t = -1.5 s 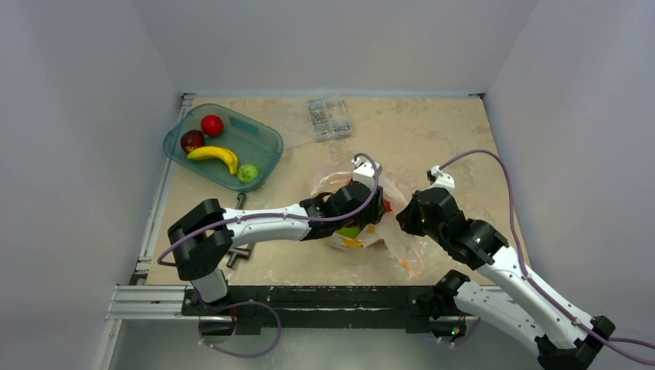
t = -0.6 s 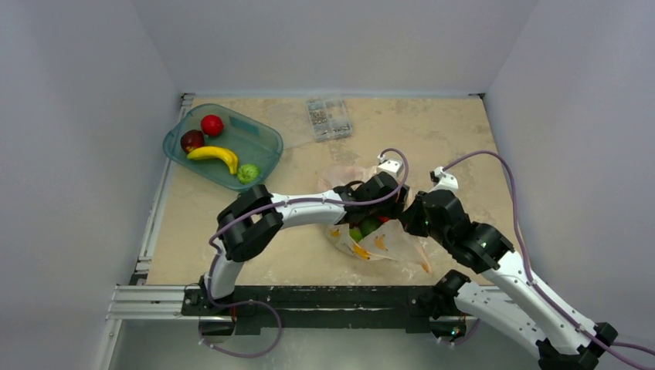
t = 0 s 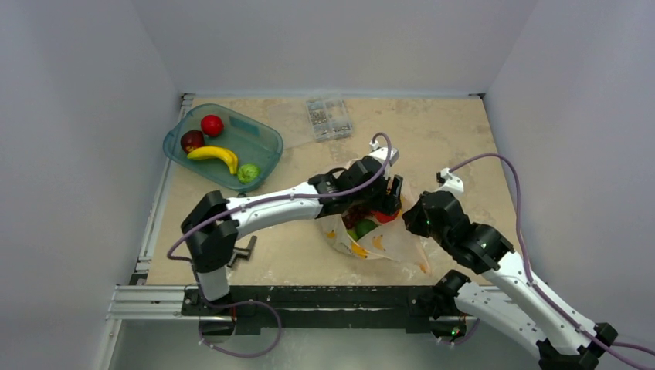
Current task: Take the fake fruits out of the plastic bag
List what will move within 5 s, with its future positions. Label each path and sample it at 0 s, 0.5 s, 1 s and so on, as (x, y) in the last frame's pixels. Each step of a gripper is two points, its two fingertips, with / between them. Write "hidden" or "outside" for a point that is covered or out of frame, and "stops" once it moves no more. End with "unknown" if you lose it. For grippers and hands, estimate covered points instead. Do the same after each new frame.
red apple: (385, 213) (315, 174) (254, 135) (257, 146) (257, 158) (257, 163) hidden (257, 164) stops
robot's left gripper: (379, 197)/(400, 206) (354, 194)/(372, 209) (240, 134)/(268, 134) (249, 137)/(271, 136) (248, 153)/(269, 151) (242, 157)/(267, 153) (277, 183)/(298, 184) (342, 222)/(353, 230) (372, 206)/(378, 209) (350, 184)/(364, 191) (348, 176)/(360, 184)

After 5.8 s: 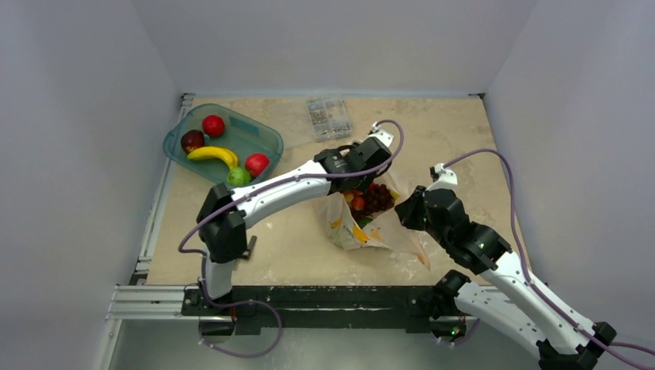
red-yellow lychee bunch: (357, 197) (360, 209) (359, 214) (339, 205) (302, 191) (279, 170) (263, 146) (251, 131) (246, 132) (245, 135) (247, 141)
robot's left gripper: (351, 173)/(362, 180) (358, 196)/(368, 204) (365, 195)/(373, 203) (331, 176)/(338, 185) (290, 168)/(298, 176) (264, 148)/(274, 152) (227, 124)/(241, 123) (233, 111)/(247, 108) (234, 109)/(245, 106) (220, 122)/(240, 116) (233, 129)/(253, 120)

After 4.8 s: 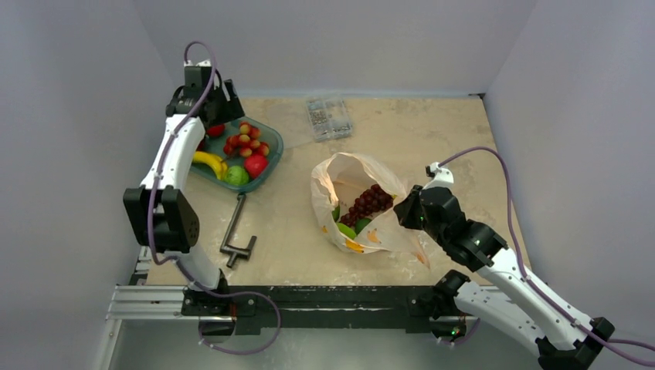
translucent plastic bag: (364, 205) (363, 202) (363, 203) (362, 204) (361, 207) (358, 214) (355, 221) stops
robot's left gripper: (219, 121)/(242, 113) (272, 175)/(289, 171) (302, 216)/(311, 225) (364, 215)/(374, 226) (348, 208)/(355, 211) (327, 224)/(343, 232) (312, 235)/(336, 246) (329, 223)/(353, 232) (315, 235)/(344, 235) (322, 232)/(345, 226) (325, 233)/(347, 222)
robot's right gripper: (395, 207)/(397, 207) (393, 203)/(394, 203) (373, 185)/(375, 185) (377, 198)/(378, 198) (381, 210)/(382, 210) (375, 218)/(377, 218) (373, 232)/(374, 232) stops

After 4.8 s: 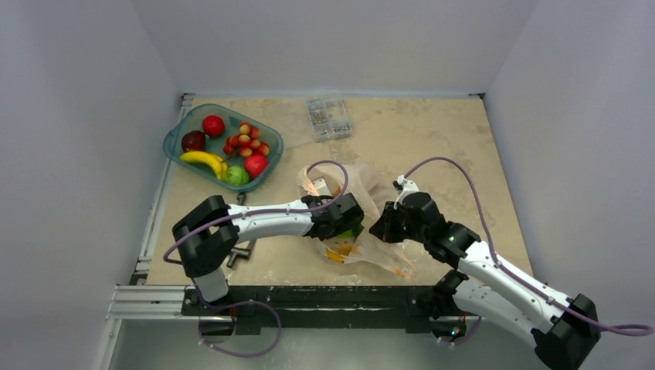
translucent plastic bag: (352, 220) (352, 220) (353, 216) (360, 208) (364, 202) stops
light green starfruit: (344, 235) (344, 236) (343, 234) (357, 220) (357, 199) (325, 166) hidden hidden hidden (214, 145) (214, 145)
robot's left gripper: (325, 232)/(344, 224) (332, 231)/(347, 223) (330, 228)/(346, 223) (353, 219)/(369, 221) (359, 218)/(371, 227) (297, 154)/(314, 161) (230, 147)/(247, 140) (223, 137)/(237, 128) (214, 146)/(228, 135) (217, 140)/(232, 127) (271, 195)/(288, 191)
robot's right gripper: (370, 230)/(371, 230) (370, 230)/(371, 230) (373, 227)/(374, 227) (380, 213)/(381, 213) (392, 203)/(393, 203) (392, 203)/(394, 203) (392, 203)/(394, 203) (392, 204)/(394, 204) (391, 204)/(393, 204) (389, 203)/(391, 203) (384, 203)/(386, 203)

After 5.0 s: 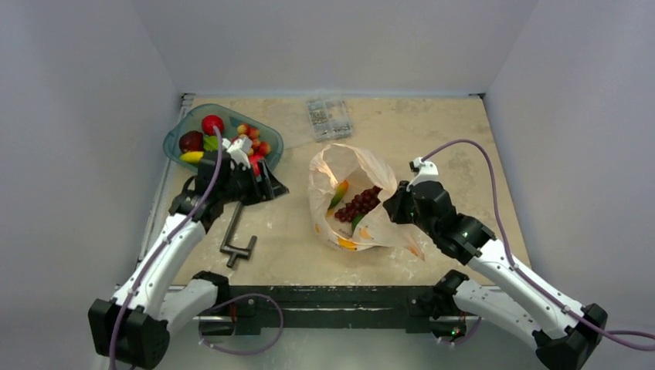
orange-green mango: (339, 193) (339, 193) (339, 192) (340, 192) hidden hidden hidden hidden (361, 207) (305, 157) (243, 141)
robot's left gripper: (270, 193)/(287, 189) (322, 242)/(336, 254) (366, 208)/(376, 213) (351, 205)/(358, 210) (336, 190)/(348, 198) (335, 179)/(349, 192) (333, 180)/(345, 191) (336, 186)/(350, 197) (359, 202)/(369, 214) (308, 149)/(323, 159) (225, 132)/(243, 125)

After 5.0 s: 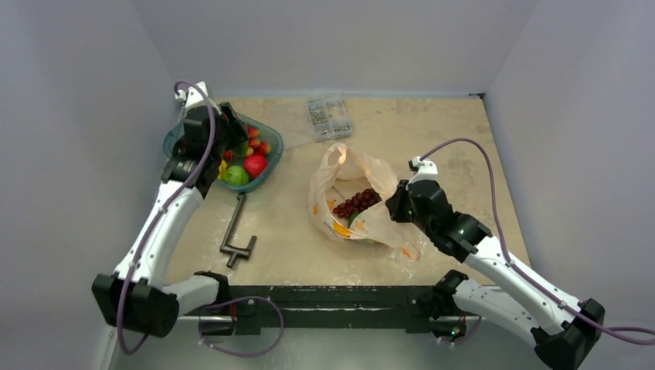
translucent plastic bag: (360, 199) (360, 199) (359, 198) (359, 196) (359, 195) (359, 201) (362, 207) (365, 213) stops
orange-green mango: (237, 140) (222, 120) (227, 126) stops
robot's left gripper: (225, 131)/(242, 124) (213, 118)/(224, 107) (217, 125)/(229, 111) (227, 128)/(238, 113) (282, 180)/(293, 175) (313, 233)/(322, 240) (370, 209)/(384, 220) (362, 204)/(377, 213) (357, 203)/(372, 213) (354, 214)/(370, 224) (358, 210)/(374, 220)
robot's right gripper: (387, 201)/(388, 201) (387, 202)/(389, 202) (390, 201)/(392, 201) (388, 197)/(390, 197) (387, 196)/(389, 196) (394, 211)/(396, 211) (399, 225)/(401, 225) (399, 232)/(400, 232) stops

